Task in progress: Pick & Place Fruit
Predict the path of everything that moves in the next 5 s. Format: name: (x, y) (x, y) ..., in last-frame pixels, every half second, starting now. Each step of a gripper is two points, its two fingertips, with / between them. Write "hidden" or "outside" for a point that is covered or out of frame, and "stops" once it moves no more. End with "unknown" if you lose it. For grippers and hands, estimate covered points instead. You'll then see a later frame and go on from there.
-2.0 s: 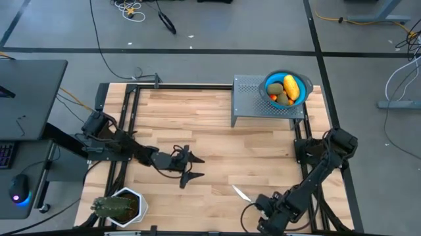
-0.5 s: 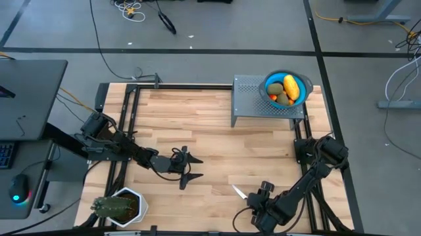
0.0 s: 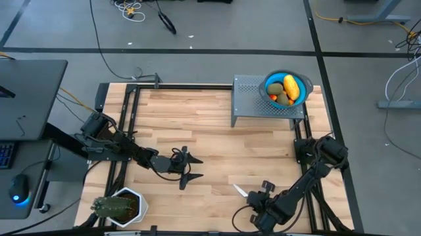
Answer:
knife with light blue handle: (250, 199) (253, 198) (254, 184) (251, 174) (242, 163) (236, 157) (235, 154) (235, 154) stops
robot's right gripper: (252, 202)/(254, 198) (253, 197)/(255, 194) (257, 183)/(259, 182) (251, 173)/(253, 172) (245, 163)/(247, 163) (235, 153)/(237, 154) (235, 154)/(237, 154) (234, 153)/(236, 152) (230, 154)/(234, 153) (227, 157)/(231, 155) (222, 160)/(226, 158)

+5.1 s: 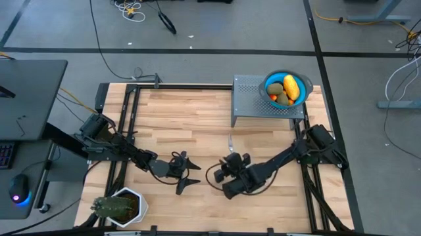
robot's left gripper: (201, 169)/(201, 181) (201, 169)/(201, 181) (201, 171)/(200, 183) (197, 164)/(196, 176) (199, 149)/(200, 161) (201, 136)/(203, 148) (202, 133)/(203, 145) (203, 133)/(201, 145) (202, 134)/(201, 145) stops
robot's right gripper: (219, 160)/(223, 158) (210, 170)/(213, 166) (207, 175)/(209, 170) (215, 169)/(216, 163) (212, 142)/(213, 137) (216, 142)/(218, 137) (222, 162)/(224, 158) (222, 167)/(226, 165) (232, 161)/(236, 160) stops

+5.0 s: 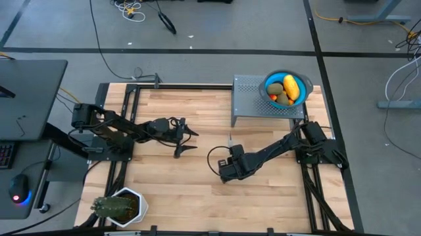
knife with light blue handle: (232, 156) (233, 155) (233, 160) (226, 164) (224, 138) (230, 110) (241, 95) (246, 94) (248, 93) stops
robot's right gripper: (232, 160)/(236, 159) (237, 159)/(239, 158) (236, 161)/(238, 161) (228, 170)/(229, 169) (218, 141)/(220, 141) (234, 115)/(236, 115) (243, 101)/(245, 101) (246, 97)/(248, 96) (247, 100)/(249, 100) (249, 96)/(251, 96) (248, 96)/(250, 96)

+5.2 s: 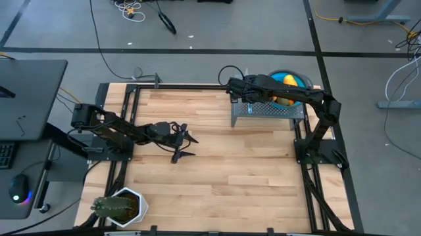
robot's left gripper: (199, 143)/(196, 154) (199, 144)/(196, 155) (199, 144)/(196, 155) (199, 144)/(196, 155) (199, 144)/(196, 155) (199, 144)/(196, 155) (199, 142)/(197, 153) (198, 139)/(197, 151) (197, 134)/(198, 145) (197, 132)/(198, 143) (198, 127)/(200, 138)
robot's right gripper: (248, 96)/(250, 96) (248, 95)/(250, 95) (247, 95)/(251, 95) (245, 95)/(249, 94) (240, 92)/(244, 92) (238, 82)/(242, 82) (237, 83)/(241, 82) (237, 79)/(240, 77) (241, 73)/(244, 71) (236, 70)/(240, 68) (235, 73)/(239, 72)

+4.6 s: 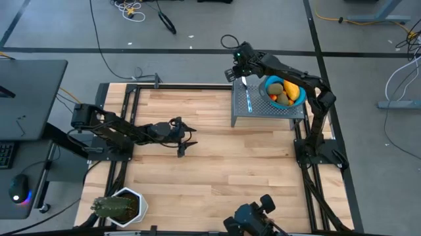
robot's left gripper: (197, 131)/(198, 142) (199, 125)/(201, 137) stops
robot's right gripper: (235, 71)/(239, 70) (236, 74)/(239, 72) (238, 74)/(241, 73) (239, 76)/(243, 74) (242, 75)/(245, 74) (243, 76)/(247, 74) (242, 70)/(246, 68) (241, 72)/(245, 71) stops

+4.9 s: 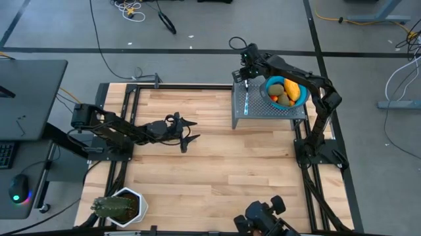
robot's right gripper: (243, 74)/(246, 73) (241, 76)/(244, 75) (241, 91)/(244, 89) (241, 101)/(243, 97) (245, 104)/(246, 100) (246, 105)/(247, 101) (246, 107)/(247, 103) (246, 111)/(247, 107) (247, 112)/(248, 108) (247, 112)/(248, 107) (237, 115)/(238, 111)

